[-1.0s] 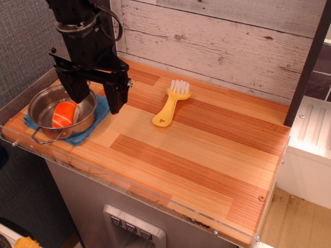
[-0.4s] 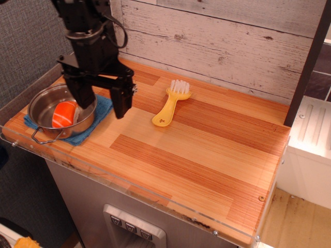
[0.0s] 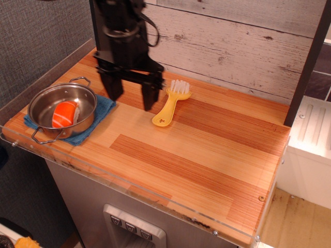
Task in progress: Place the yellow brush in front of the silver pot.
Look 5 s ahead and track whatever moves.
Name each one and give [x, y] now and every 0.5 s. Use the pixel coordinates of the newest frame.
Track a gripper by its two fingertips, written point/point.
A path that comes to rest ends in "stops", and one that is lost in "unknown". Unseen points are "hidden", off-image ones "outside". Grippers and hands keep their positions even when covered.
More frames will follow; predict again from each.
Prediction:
yellow brush: [172, 103] [172, 103] [172, 103] [171, 102] [157, 95] [131, 63] [119, 71] stops
black robot gripper: [114, 100]/[148, 110] [144, 110]/[176, 121] [154, 109]/[184, 120] [161, 109]/[177, 116] [146, 104]/[162, 110] [122, 71]/[137, 75] [111, 78]/[126, 82] [108, 73]/[127, 77] [100, 48]/[129, 54] [101, 51]/[132, 58] [105, 75]/[139, 86]

